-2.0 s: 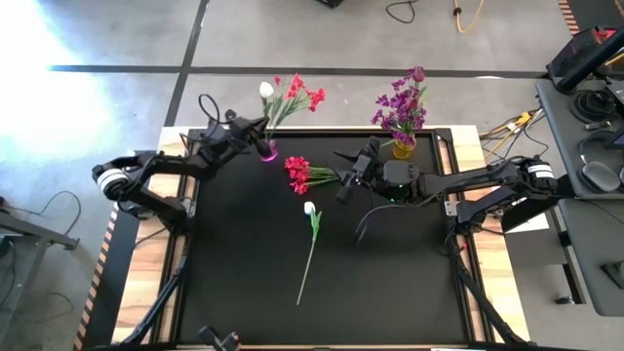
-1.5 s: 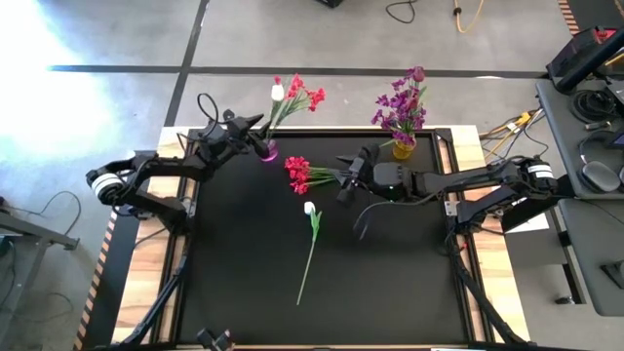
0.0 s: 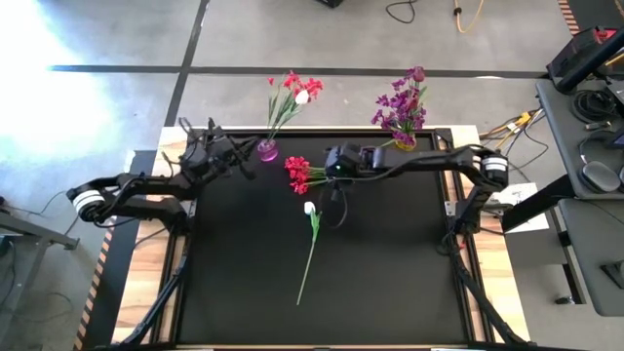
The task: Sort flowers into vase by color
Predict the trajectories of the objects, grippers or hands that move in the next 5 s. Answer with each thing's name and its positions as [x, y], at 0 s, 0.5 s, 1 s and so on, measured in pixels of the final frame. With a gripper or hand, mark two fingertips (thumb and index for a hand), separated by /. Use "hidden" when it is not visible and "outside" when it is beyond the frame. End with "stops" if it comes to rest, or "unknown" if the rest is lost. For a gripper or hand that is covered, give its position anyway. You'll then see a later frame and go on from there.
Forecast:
red flower bunch: [317, 175] [317, 175] [315, 172] [307, 155] [294, 126] [275, 116] [253, 121] [250, 114] [250, 115] [248, 116] [242, 118]
left gripper: [258, 139]/[255, 137] [254, 144]/[252, 141] [256, 145]/[253, 142] [258, 147]/[255, 144] [258, 149]/[256, 146] [246, 143]/[243, 140] [237, 137]/[234, 136] stops
right gripper: [333, 179]/[336, 164] [334, 178]/[336, 168] [333, 174]/[334, 170] [323, 162]/[324, 158] [300, 144]/[302, 140] [277, 137]/[279, 134] [256, 135]/[258, 131] [256, 126]/[258, 122] [253, 127]/[255, 123] [249, 129]/[255, 121] [244, 132]/[258, 119]

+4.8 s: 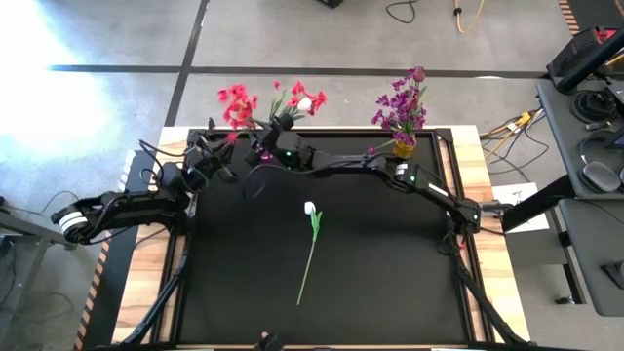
red flower bunch: [245, 117] [238, 119] [233, 121] [227, 124] [226, 125] [226, 125] [226, 125] [226, 125] [225, 125] [225, 123] [223, 120]
left gripper: [238, 137]/[235, 135] [238, 137]/[235, 135] [238, 137]/[235, 135] [238, 137]/[235, 136] [239, 138]/[236, 137] [240, 140]/[237, 138] [240, 142]/[237, 140] [246, 154]/[244, 151] [252, 165]/[250, 162] [253, 171]/[252, 166] [248, 169]/[245, 160]
right gripper: [245, 132]/[256, 119] [242, 132]/[259, 119] [245, 135]/[263, 121] [250, 139]/[267, 125] [256, 149]/[272, 135] [262, 164]/[277, 148] [269, 183]/[280, 169] [282, 189]/[293, 174] [295, 195]/[306, 180] [304, 199]/[315, 183] [305, 199]/[316, 183]

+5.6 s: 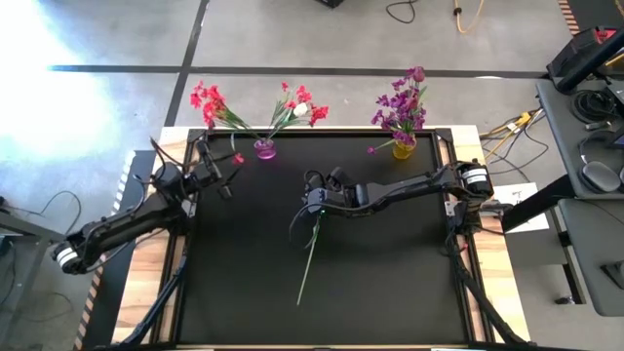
white tulip: [310, 241] [310, 241] [310, 241] [310, 241] [310, 241] [306, 237] [306, 234] [298, 218] [280, 182] [262, 146] [259, 112]
left gripper: [242, 167]/[237, 152] [240, 175]/[237, 162] [238, 182]/[236, 172] [239, 186]/[238, 180] stops
right gripper: [307, 200]/[318, 182] [308, 206]/[320, 190] [308, 213]/[323, 197] [307, 223]/[325, 211] [311, 230]/[320, 225] [309, 227]/[313, 225] [308, 224]/[312, 222] [299, 208]/[303, 206] [280, 176]/[284, 174] [261, 144]/[264, 141] [260, 107]/[262, 104]

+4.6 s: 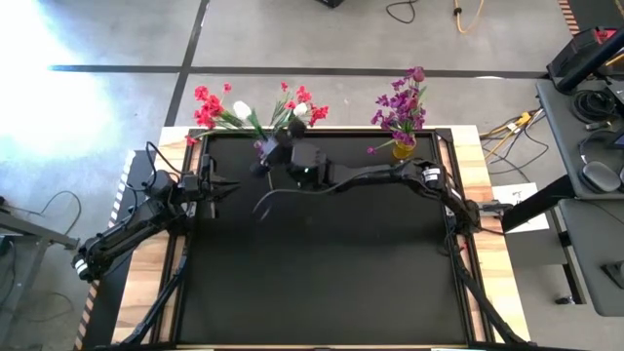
white tulip: [258, 138] [259, 105] [254, 98] [247, 97] [248, 98] [249, 102] [251, 107] [252, 111] stops
right gripper: [257, 137]/[260, 135] [261, 99]/[263, 96] [253, 92]/[255, 89] [245, 91]/[247, 88] [246, 92]/[248, 89] [248, 98]/[250, 95] [252, 106]/[255, 103] [252, 116]/[263, 108] [252, 130]/[271, 118] [253, 142]/[270, 129] [253, 152]/[269, 141]
hand on the right: outside [273, 338]/[294, 335] [265, 326]/[287, 322] [254, 316]/[279, 312] [257, 314]/[280, 313] [258, 318]/[281, 318] outside outside outside outside outside

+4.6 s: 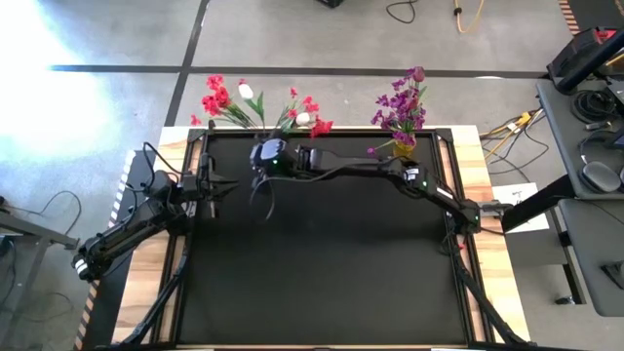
left gripper: [240, 183]/[239, 180] [240, 183]/[239, 180] [241, 183]/[240, 179] [242, 181]/[241, 177] [244, 178]/[243, 175] [244, 174]/[242, 171] [237, 166]/[235, 162] [237, 165]/[235, 161] [239, 167]/[237, 163] stops
right gripper: [253, 144]/[270, 132] [253, 154]/[269, 143] [253, 165]/[268, 155] [288, 174]/[299, 166] [332, 182]/[338, 177] [373, 188]/[374, 185] [398, 184]/[400, 181] stops

